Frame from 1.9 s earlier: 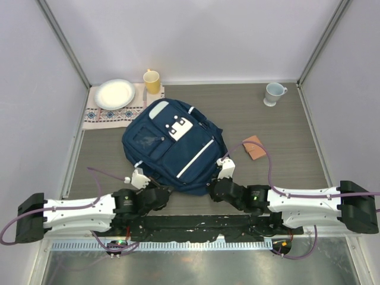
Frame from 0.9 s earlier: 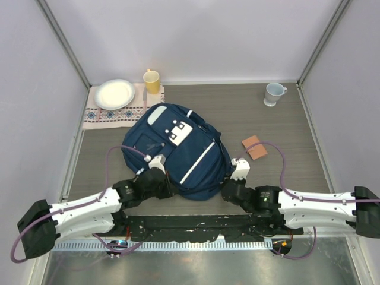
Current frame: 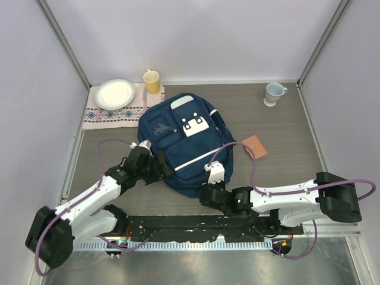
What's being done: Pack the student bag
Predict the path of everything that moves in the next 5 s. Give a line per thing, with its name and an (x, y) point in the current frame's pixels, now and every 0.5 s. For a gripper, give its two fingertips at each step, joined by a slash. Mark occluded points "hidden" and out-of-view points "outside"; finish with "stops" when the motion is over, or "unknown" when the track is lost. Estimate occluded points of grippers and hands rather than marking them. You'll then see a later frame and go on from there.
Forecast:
navy blue backpack: (186, 143) (186, 143) (185, 143) (185, 142) (182, 144) (179, 146) stops
robot's left gripper: (161, 178)/(174, 172) (161, 188)/(173, 177) (176, 189)/(189, 179) (187, 188)/(195, 180) (190, 185)/(191, 184) (170, 186)/(170, 186) (147, 191)/(154, 183) (156, 172)/(175, 170) (188, 177)/(203, 192) (197, 181)/(210, 196) (204, 184)/(204, 184)
robot's right gripper: (206, 189)/(207, 189) (202, 187)/(204, 187) (203, 188)/(204, 187) (205, 187)/(206, 186) (207, 187)/(208, 186) (204, 186)/(206, 186) (213, 181)/(214, 181) stops

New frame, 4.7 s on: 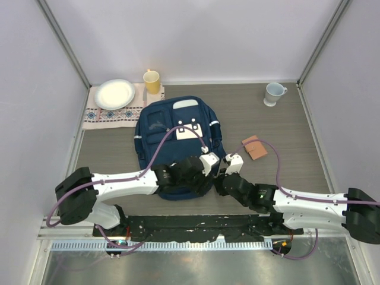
navy blue backpack: (178, 148) (179, 149) (179, 149) (178, 149) (178, 149) (179, 150) (180, 150) (183, 150) (197, 148) (203, 143) (198, 140)
robot's left gripper: (202, 181)/(208, 188) (202, 185)/(202, 185) (191, 185)/(191, 185) (184, 183)/(184, 183) (180, 183)/(186, 187) (168, 171)/(188, 178) (141, 172)/(162, 168) (142, 186)/(161, 179) (152, 168)/(171, 162) (162, 141)/(181, 136) (157, 156)/(177, 151)
robot's right gripper: (214, 181)/(216, 181) (217, 178)/(219, 178) (224, 167)/(225, 167) (222, 158)/(223, 158) (221, 156)/(225, 156) (225, 152)/(235, 154) (214, 134)/(228, 138) (219, 132)/(219, 132) (240, 154)/(240, 154) (242, 161)/(242, 161) (225, 161)/(227, 163)

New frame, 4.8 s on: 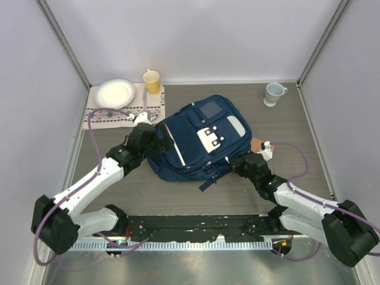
robot's left gripper: (154, 147)/(173, 142) (168, 167)/(186, 161) (180, 166)/(191, 159) (182, 167)/(188, 162) (178, 166)/(185, 161) (179, 164)/(181, 163) (176, 164)/(181, 161) (179, 162)/(179, 162) (178, 161)/(179, 161) (182, 161)/(183, 161) (190, 164)/(190, 164)
robot's right gripper: (229, 161)/(231, 162) (223, 163)/(224, 163) (222, 164)/(222, 165) (222, 164)/(223, 165) (222, 165)/(223, 165) (223, 165)/(223, 165) (223, 165)/(223, 165) (222, 165)/(223, 165) (217, 163)/(229, 167) (207, 163)/(218, 166) (201, 160)/(211, 164)

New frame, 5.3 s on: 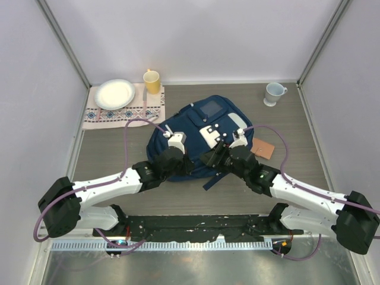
navy blue backpack: (201, 140) (202, 140) (202, 141) (201, 140) (201, 140) (198, 141) (192, 143) (186, 145) (186, 145) (187, 142) (188, 140)
robot's left gripper: (193, 165)/(194, 165) (196, 167)/(197, 167) (196, 167)/(197, 167) (192, 168)/(192, 168) (179, 169)/(180, 169) (185, 177)/(186, 177) (203, 178)/(203, 178) (203, 178)/(204, 178) (203, 177)/(204, 178) (193, 172)/(193, 172) (178, 173)/(179, 173)
robot's right gripper: (199, 157)/(208, 161) (203, 153)/(209, 158) (203, 156)/(205, 157) (205, 156)/(205, 156) (205, 155)/(206, 155) (201, 152)/(202, 152) (209, 143)/(220, 144) (206, 161)/(215, 163) (207, 163)/(208, 163) (214, 153)/(215, 153) (213, 146)/(222, 149)

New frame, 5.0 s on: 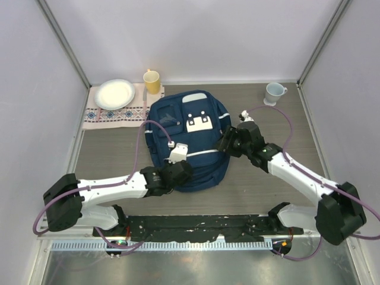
navy blue backpack: (188, 140) (192, 138) (194, 137) (195, 137) stops
robot's left gripper: (179, 173)/(179, 173) (194, 171)/(195, 171) (199, 170)/(199, 170) (194, 170)/(195, 170) (180, 164)/(180, 165) (162, 160)/(180, 163) (153, 159)/(175, 160) (164, 138)/(187, 137) (166, 141)/(187, 138) (167, 137)/(186, 132) (161, 144)/(180, 140)
robot's right gripper: (214, 146)/(223, 149) (210, 162)/(219, 166) (206, 158)/(213, 164) (212, 157)/(213, 157) (214, 158)/(215, 159) (212, 159)/(214, 160) (212, 159)/(223, 162) (225, 136)/(241, 143) (240, 134)/(256, 143) (239, 135)/(252, 143) (237, 150)/(237, 150)

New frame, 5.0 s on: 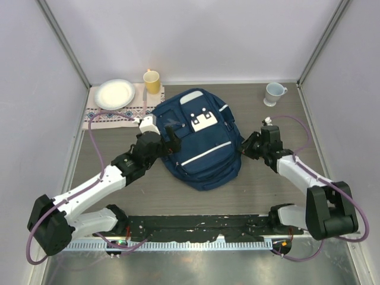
brown leather wallet: hidden (259, 148) (259, 148) (259, 148) (259, 148) (257, 145) (260, 145) (264, 137) (242, 130) (218, 143) (208, 151)
robot's left gripper: (161, 144)/(180, 140) (164, 146)/(183, 142) (171, 145)/(189, 143) (168, 145)/(187, 145) (168, 147)/(186, 147) (167, 148)/(186, 147) (166, 148)/(185, 148) (164, 146)/(183, 145) (164, 147)/(181, 145) (176, 144)/(191, 145) (188, 144)/(200, 148)
robot's right gripper: (237, 149)/(238, 150) (237, 145)/(251, 150) (269, 140)/(284, 153) (266, 149)/(278, 160) (264, 147)/(273, 154) (266, 150)/(267, 151) (269, 147)/(269, 147) (274, 138)/(274, 138) (253, 128)/(253, 128) (226, 142)/(226, 142) (217, 148)/(217, 148)

